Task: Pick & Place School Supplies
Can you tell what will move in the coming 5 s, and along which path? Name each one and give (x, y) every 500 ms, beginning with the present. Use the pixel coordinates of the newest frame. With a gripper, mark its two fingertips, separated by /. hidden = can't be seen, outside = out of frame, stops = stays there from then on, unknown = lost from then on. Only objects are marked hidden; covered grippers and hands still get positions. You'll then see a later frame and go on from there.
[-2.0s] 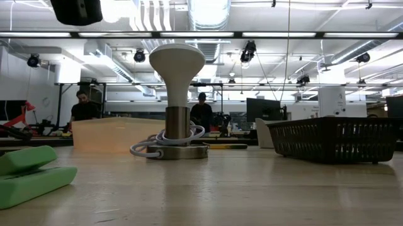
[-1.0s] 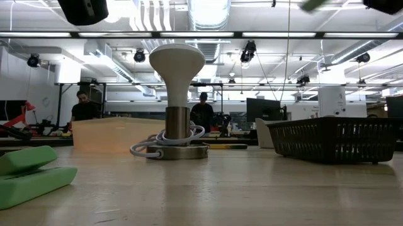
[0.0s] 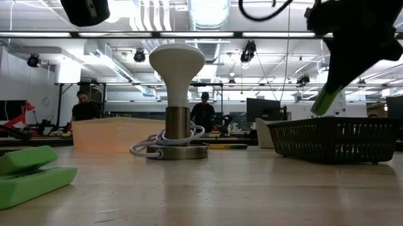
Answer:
green highlighter: (329, 97) (317, 111) (303, 118) (293, 109) (301, 105) (313, 119) (320, 133) hidden hidden hidden hidden
black plastic basket: (334, 140) (334, 140) (333, 140) (330, 140) (326, 140) stops
robot's right gripper: (330, 93)/(332, 93) (325, 113)/(328, 113) (310, 118)/(311, 118) (291, 103)/(291, 103) (306, 93)/(306, 94) (316, 114)/(315, 115) (318, 128)/(317, 129) (314, 118)/(313, 121) (267, 16)/(266, 30) outside outside

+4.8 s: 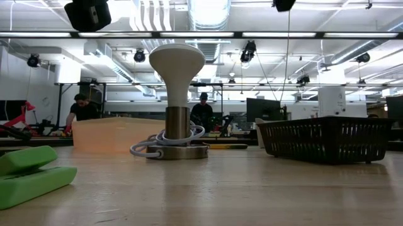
robot's left gripper: outside outside (62, 1)/outside (61, 86)/outside (52, 129)/outside (44, 139)/outside (66, 128)/(5, 133) (64, 128)/(0, 131) (60, 140)/outside (58, 145)/outside (64, 167)/outside

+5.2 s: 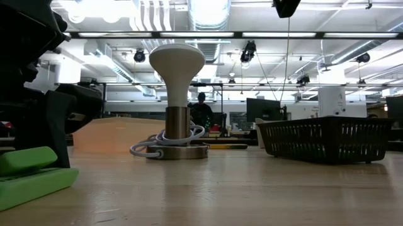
green highlighter: (25, 161) (31, 158) (37, 154) hidden hidden hidden hidden hidden hidden hidden hidden
robot's left gripper: (63, 176)/outside (58, 179)/(1, 191) (48, 169)/(17, 172) (110, 2)/outside outside outside outside outside outside stops

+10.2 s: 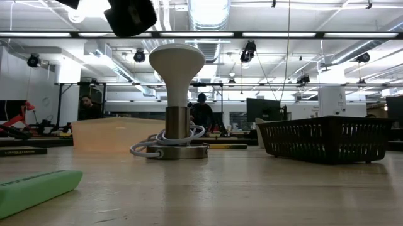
green highlighter: hidden hidden (248, 16) (305, 60) hidden hidden hidden hidden hidden hidden hidden
robot's left gripper: outside outside outside outside outside outside outside outside (134, 39)/(144, 13) (114, 16)/outside (73, 25)/(96, 1)
robot's right gripper: outside outside outside (307, 51)/(308, 52) (310, 113)/(311, 113) (304, 129)/(307, 128) (302, 127)/(309, 125) (279, 93)/(283, 96) (246, 44)/(251, 51) (252, 57)/(256, 61) (256, 62)/(259, 65)

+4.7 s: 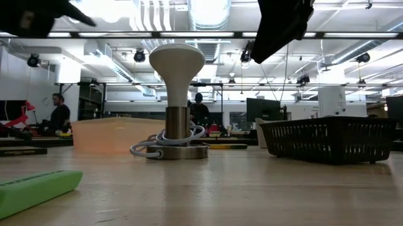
green highlighter: (35, 191) (35, 191) (35, 191) (35, 191) (35, 191) (34, 191) (29, 188) (31, 145) (44, 87) hidden hidden
robot's left gripper: (95, 25)/outside (67, 28)/(94, 8) (41, 101)/(88, 86) (45, 150)/(96, 140) (19, 178)/(75, 169) (0, 201)/(61, 191) (8, 196)/(35, 193) (9, 157)/(32, 154) (131, 28)/(143, 18) outside outside
robot's right gripper: (253, 59)/(256, 63) (258, 63)/(260, 65) (266, 55)/(266, 58) (271, 38)/(271, 42) (271, 38)/(270, 41) (271, 38)/(270, 42) (270, 38)/(270, 41) (270, 38)/(270, 42) (271, 38)/(270, 41) (280, 31)/(278, 35) outside

